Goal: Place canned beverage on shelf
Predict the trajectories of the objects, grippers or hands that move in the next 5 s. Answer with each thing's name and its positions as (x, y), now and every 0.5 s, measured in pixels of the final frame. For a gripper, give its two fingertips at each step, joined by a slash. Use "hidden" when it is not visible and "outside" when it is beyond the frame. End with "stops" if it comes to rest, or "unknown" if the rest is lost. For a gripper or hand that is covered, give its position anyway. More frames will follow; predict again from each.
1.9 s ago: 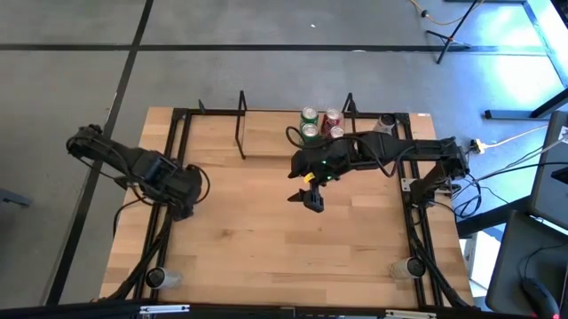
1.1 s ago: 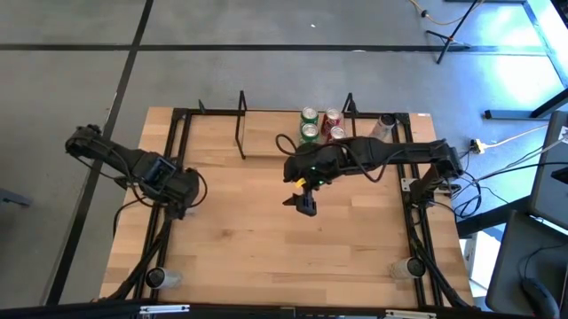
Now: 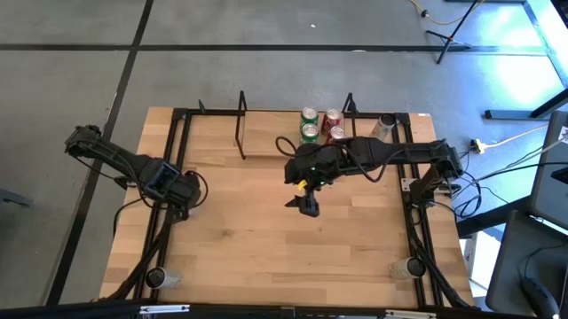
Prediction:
silver can with black top: hidden hidden (229, 203) (269, 177) (296, 157) (299, 150) (296, 142) (287, 127) (288, 118) stops
robot's left gripper: (181, 196)/(184, 208) (185, 198)/(190, 209) (219, 191)/(225, 203) (256, 162)/(263, 173) (278, 144)/(286, 154) (285, 135)/(293, 145) (288, 122)/(297, 132) (279, 107)/(288, 116) (280, 101)/(288, 108) (281, 106)/(289, 113) (282, 106)/(291, 114)
robot's right gripper: (286, 204)/(285, 183) (313, 197)/(312, 176) (327, 186)/(324, 163) (331, 163)/(332, 142) (313, 157)/(313, 155) (308, 155)/(307, 153) (304, 151)/(304, 150) (330, 125)/(330, 124) (336, 128)/(337, 127) stops

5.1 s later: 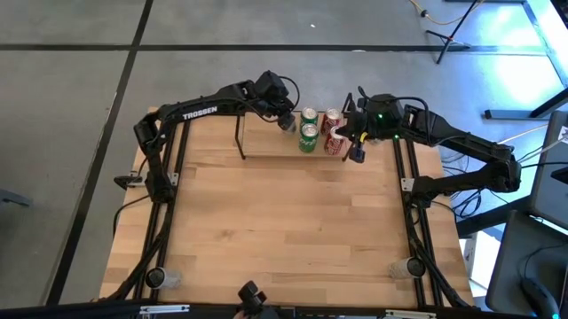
robot's left gripper: (283, 105)/(291, 114) (285, 111)/(294, 120) (283, 108)/(295, 120) (285, 107)/(296, 119) (288, 103)/(299, 115) (278, 88)/(290, 102) (262, 90)/(270, 106) stops
robot's right gripper: (336, 132)/(336, 131) (337, 133)/(337, 133) (338, 134)/(338, 134) (337, 134)/(338, 134) (337, 134)/(338, 134) (340, 123)/(341, 122) (375, 103)/(382, 100) (379, 113)/(396, 109) (376, 123)/(396, 116) (380, 125)/(393, 120) (381, 129)/(394, 125)

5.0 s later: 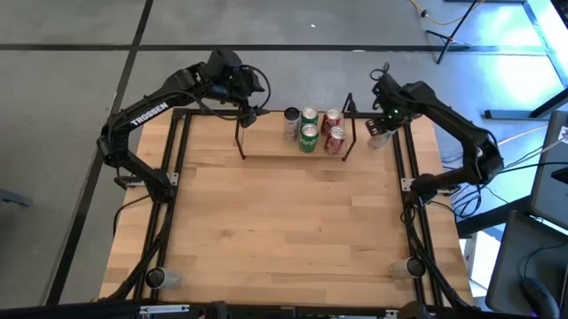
silver can with black top: (382, 136) (372, 156) (336, 154) (327, 159) (317, 164) (309, 166) stops
robot's left gripper: (265, 91)/(269, 110) (263, 89)/(269, 108) (266, 93)/(271, 112) (262, 112)/(265, 130) (262, 122)/(265, 140) (264, 127)/(266, 145) (265, 129)/(267, 147) (267, 128)/(270, 146) (296, 130)/(301, 148) (306, 146)/(314, 162) (306, 153)/(314, 168)
robot's right gripper: (381, 129)/(394, 125) (373, 149)/(383, 142) (340, 149)/(348, 139) (319, 145)/(324, 133) (315, 159)/(318, 146) (309, 161)/(311, 148) (304, 167)/(306, 152) (310, 163)/(313, 144) (343, 158)/(345, 139) (360, 164)/(362, 145) (361, 164)/(363, 145)

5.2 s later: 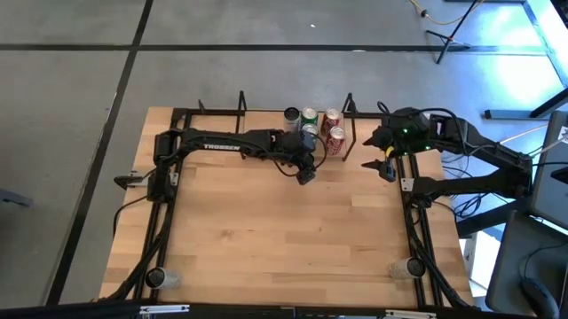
silver can with black top: (305, 167) (303, 161) (289, 152) (280, 140) (286, 131) (288, 135) stops
robot's left gripper: (306, 154)/(313, 168) (306, 152)/(312, 162) (283, 134)/(290, 144) (276, 121)/(281, 131) (284, 116)/(289, 126) (286, 122)/(291, 132) (285, 123)/(291, 135) (289, 120)/(295, 133) (275, 119)/(281, 133) (269, 134)/(275, 144) (277, 128)/(283, 139)
robot's right gripper: (361, 164)/(363, 145) (360, 163)/(362, 144) (353, 157)/(356, 137) (350, 152)/(353, 132) stops

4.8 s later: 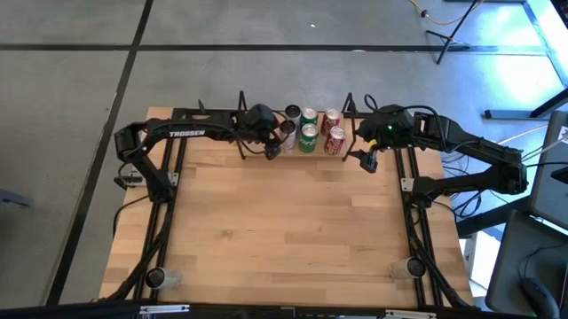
robot's left gripper: (274, 131)/(280, 141) (279, 129)/(285, 140) (274, 120)/(280, 132) (268, 135)/(274, 156) (264, 171)/(271, 188) (235, 217)/(246, 231) (191, 249)/(204, 265) (153, 262)/(167, 280) (152, 265)/(162, 287) (153, 268)/(163, 291) (154, 272)/(162, 287)
robot's right gripper: (347, 152)/(353, 134) (347, 152)/(353, 134) (345, 150)/(351, 132) (346, 153)/(352, 135) (353, 176)/(353, 159) (351, 190)/(348, 170) (350, 193)/(347, 173) (349, 190)/(347, 171) (346, 186)/(346, 166) (343, 188)/(342, 169) (342, 189)/(341, 169)

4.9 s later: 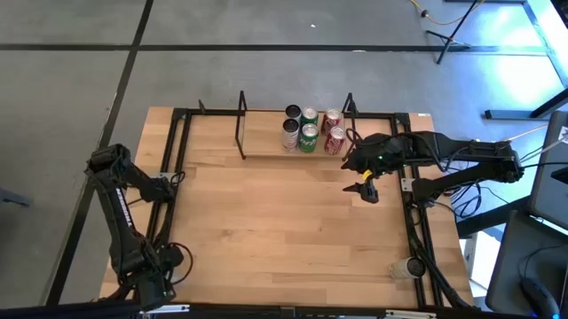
silver can with black top: hidden hidden hidden hidden (277, 190) (275, 167) (264, 129) (267, 118) (270, 120) (273, 124) (273, 124)
robot's left gripper: (152, 272)/(161, 289) (184, 261)/(192, 272) (234, 212)/(242, 222) (257, 190)/(264, 199) (262, 180)/(269, 190) (265, 152)/(274, 162) (260, 115)/(265, 126) (263, 99)/(267, 108) (271, 109)/(274, 118) (273, 109)/(275, 121) (272, 107)/(276, 123)
robot's right gripper: (342, 189)/(341, 169) (343, 190)/(342, 170) (329, 189)/(327, 175) (300, 187)/(300, 186) (295, 193)/(295, 193) (289, 201)/(289, 201) (311, 146)/(311, 146) (325, 136)/(325, 136) stops

